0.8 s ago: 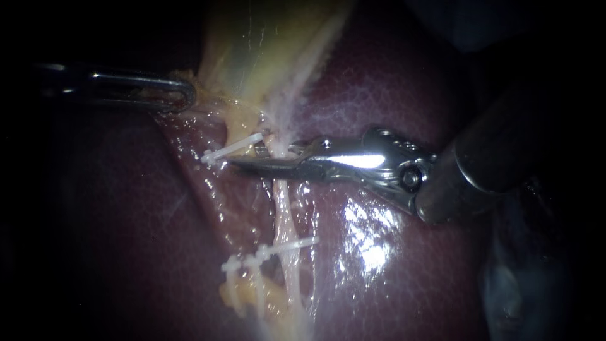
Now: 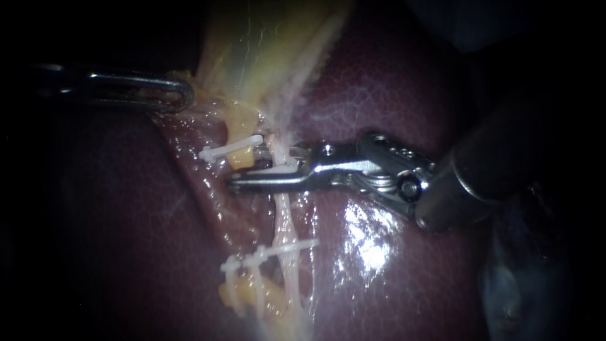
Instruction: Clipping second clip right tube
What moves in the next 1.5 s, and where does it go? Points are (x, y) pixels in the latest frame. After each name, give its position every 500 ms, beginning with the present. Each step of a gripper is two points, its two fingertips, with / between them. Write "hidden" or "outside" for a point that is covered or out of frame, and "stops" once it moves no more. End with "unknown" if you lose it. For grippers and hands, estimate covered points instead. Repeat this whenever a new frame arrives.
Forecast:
white surgical clip: (266, 164) (269, 203) (281, 236) (282, 251)
right gripper: (229, 184)/(236, 150) (231, 228)/(236, 187) (247, 262)/(247, 221) (247, 268)/(248, 244)

